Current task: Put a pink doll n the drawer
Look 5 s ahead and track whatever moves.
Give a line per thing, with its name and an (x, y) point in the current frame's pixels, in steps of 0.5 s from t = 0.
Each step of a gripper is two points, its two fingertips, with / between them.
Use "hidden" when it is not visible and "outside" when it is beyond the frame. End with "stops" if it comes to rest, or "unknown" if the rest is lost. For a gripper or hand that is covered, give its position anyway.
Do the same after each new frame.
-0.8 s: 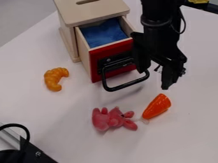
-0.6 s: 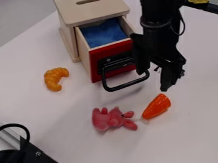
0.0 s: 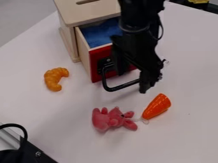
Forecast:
pink plush bunny: (112, 119) (112, 120) (113, 120) (113, 121) (113, 123) (109, 119) (109, 89) (115, 52) (117, 26) (112, 31) (109, 35)
black robot gripper: (120, 74)/(143, 92) (98, 86)/(118, 103) (89, 102)/(107, 120) (89, 113)/(103, 129) (93, 121)/(103, 132) (91, 118)/(99, 127) (90, 90)/(98, 99) (98, 54)/(107, 61) (103, 29)/(112, 35) (98, 34)/(107, 40) (94, 37)/(105, 44)

